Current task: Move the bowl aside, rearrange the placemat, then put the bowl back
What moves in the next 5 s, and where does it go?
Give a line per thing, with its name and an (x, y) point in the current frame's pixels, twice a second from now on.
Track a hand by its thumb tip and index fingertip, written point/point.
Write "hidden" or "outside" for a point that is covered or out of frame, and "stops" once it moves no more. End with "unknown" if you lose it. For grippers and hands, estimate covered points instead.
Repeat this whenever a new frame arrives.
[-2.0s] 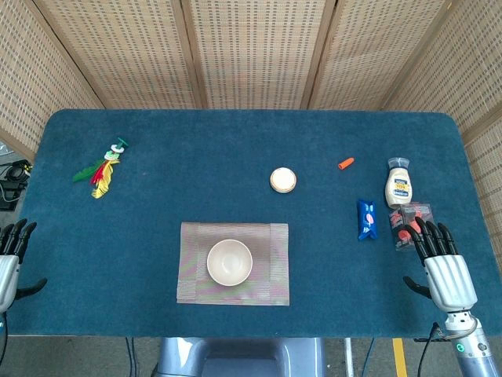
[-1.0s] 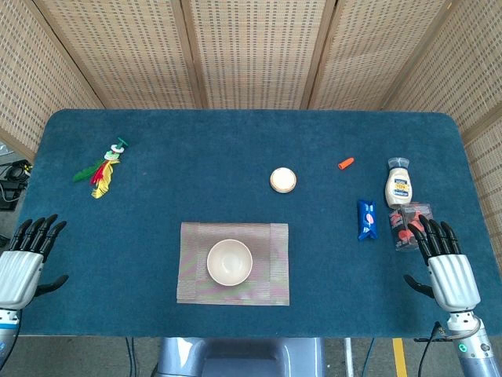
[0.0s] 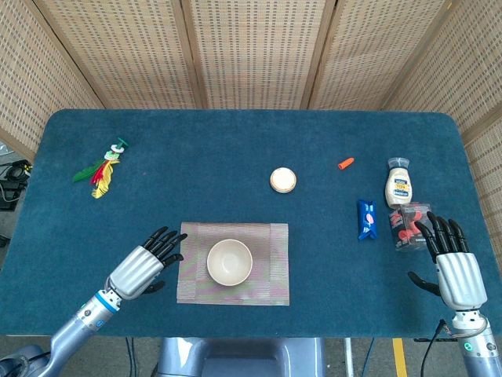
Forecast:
cream bowl: (230, 262) (230, 262) (230, 262) (223, 263) (218, 269) (182, 250) (123, 233) (86, 228) (86, 236) stops
left robot hand: (164, 283)/(182, 258) (189, 281)/(207, 262) (205, 279)/(220, 264) (213, 270)/(221, 261) (205, 261)/(211, 254) (167, 244)/(173, 236) (106, 231)/(111, 222) (67, 229)/(73, 220) (63, 238)/(69, 219) (59, 234)/(63, 198) (76, 257)/(78, 227)

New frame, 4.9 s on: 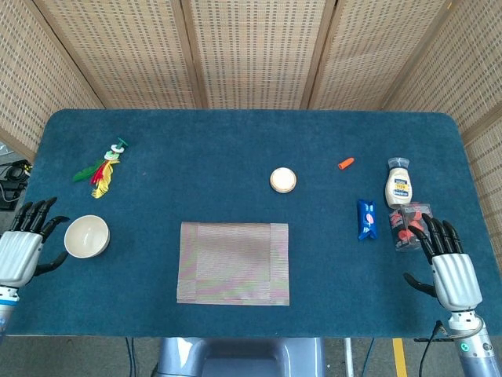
brown woven placemat: (234, 263) (234, 263) (234, 263) (234, 263) (234, 263) (234, 263) (235, 263) (234, 263) (233, 262) (232, 255) (228, 248)
left robot hand: (67, 253)/(68, 219) (113, 273)/(117, 256) (152, 288)/(158, 277) (166, 298)/(173, 289) (171, 298)/(177, 291) (176, 299)/(180, 293) (179, 298)/(183, 294) (178, 296)/(183, 291) (178, 280)/(183, 276) (179, 237)/(183, 233) (188, 188)/(190, 183)
right robot hand: (404, 274)/(409, 227) (405, 274)/(410, 226) (407, 273)/(414, 225) (409, 272)/(418, 224) (410, 271)/(419, 223) (410, 271)/(420, 222) (410, 271)/(420, 222) (410, 271)/(420, 222) (411, 271)/(420, 222) (413, 269)/(423, 221) (417, 267)/(426, 219)

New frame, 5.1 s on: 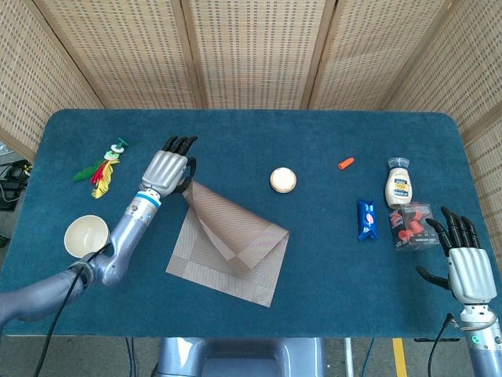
brown woven placemat: (227, 247) (225, 241) (225, 238) (228, 232) (237, 223) stops
left robot hand: (190, 179)/(192, 174) (200, 157)/(203, 151) (204, 147)/(206, 140) (206, 149)/(209, 140) (203, 151)/(210, 113) (189, 153)/(195, 108) (158, 180)/(163, 134) (110, 233)/(111, 185) (75, 261)/(68, 212) (61, 263)/(51, 213) (56, 262)/(44, 212)
right robot hand: (417, 267)/(427, 219) (419, 266)/(428, 219) (420, 266)/(429, 218) (418, 267)/(428, 219) (417, 268)/(427, 219) (415, 268)/(423, 220) (413, 268)/(420, 220) (406, 267)/(411, 221) (358, 270)/(354, 229) (302, 284)/(288, 240) (281, 298)/(265, 249)

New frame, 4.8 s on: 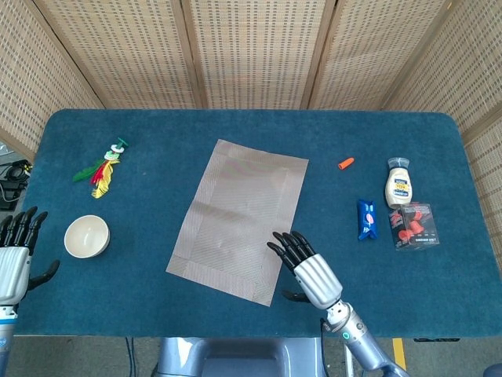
brown woven placemat: (239, 221) (239, 221) (239, 221) (239, 221) (239, 221) (239, 218) (239, 217) (239, 216) (239, 216) (242, 218) (249, 227)
left robot hand: (58, 262)/(46, 212) (53, 262)/(40, 212) (50, 262)/(36, 212) (46, 261)/(32, 212) (40, 261)/(25, 212) (37, 261)/(21, 212) (37, 261)/(21, 212) (36, 260)/(22, 215) (37, 259)/(23, 216) stops
right robot hand: (282, 292)/(267, 243) (280, 306)/(263, 258) (272, 313)/(256, 265) (270, 311)/(254, 264) (267, 310)/(252, 263) (265, 300)/(251, 259) (265, 296)/(250, 261) (263, 292)/(258, 277) (263, 292)/(261, 282) (271, 294)/(268, 284) (287, 302)/(284, 292)

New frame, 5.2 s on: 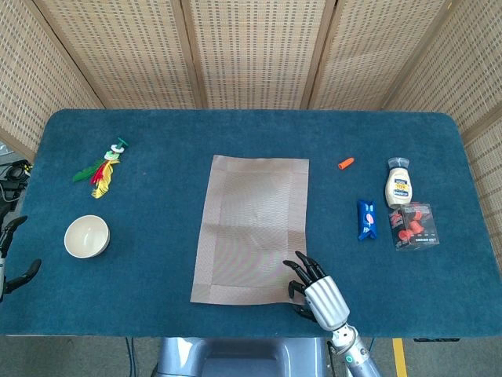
brown woven placemat: (253, 232) (262, 240) (269, 244) (275, 232) (280, 221) (287, 210) (288, 204) stops
left robot hand: (40, 261)/(27, 217) (40, 260)/(27, 217) (41, 261)/(28, 217) (42, 260)/(30, 217) (42, 260)/(31, 217) (45, 261)/(36, 218) (46, 261)/(37, 218) (48, 259)/(39, 217) (56, 254)/(50, 212) (94, 232)/(96, 195) (140, 214)/(149, 177)
right robot hand: (294, 306)/(291, 297) (309, 310)/(307, 302) (325, 302)/(324, 294) (351, 262)/(350, 254) (358, 232)/(358, 225) (364, 203)/(362, 196) (365, 194)/(362, 178) (383, 208)/(377, 159) (398, 240)/(407, 189) (405, 258)/(418, 207) (406, 257)/(421, 207)

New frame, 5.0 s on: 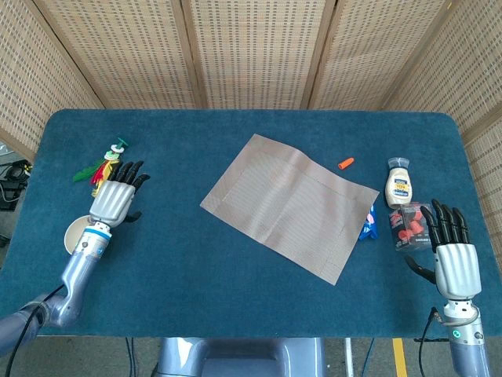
brown woven placemat: (291, 207) (291, 207) (291, 207) (291, 207) (291, 207) (294, 207) (295, 207) (293, 210) (283, 217) (267, 232) (254, 243)
left robot hand: (140, 214)/(149, 177) (178, 213)/(195, 171) (197, 212)/(218, 171) (200, 212)/(221, 173) (203, 209)/(224, 175) (213, 204)/(231, 179) (220, 200)/(229, 186) (219, 197)/(225, 189) (211, 212)/(216, 204) (201, 249)/(207, 241) (192, 270)/(199, 262)
right robot hand: (406, 257)/(421, 207) (411, 255)/(430, 204) (416, 252)/(440, 201) (418, 250)/(446, 199) (418, 249)/(447, 199) (417, 249)/(446, 199) (417, 249)/(445, 200) (417, 250)/(445, 201) (415, 251)/(442, 202) (409, 256)/(434, 205) (408, 257)/(433, 207)

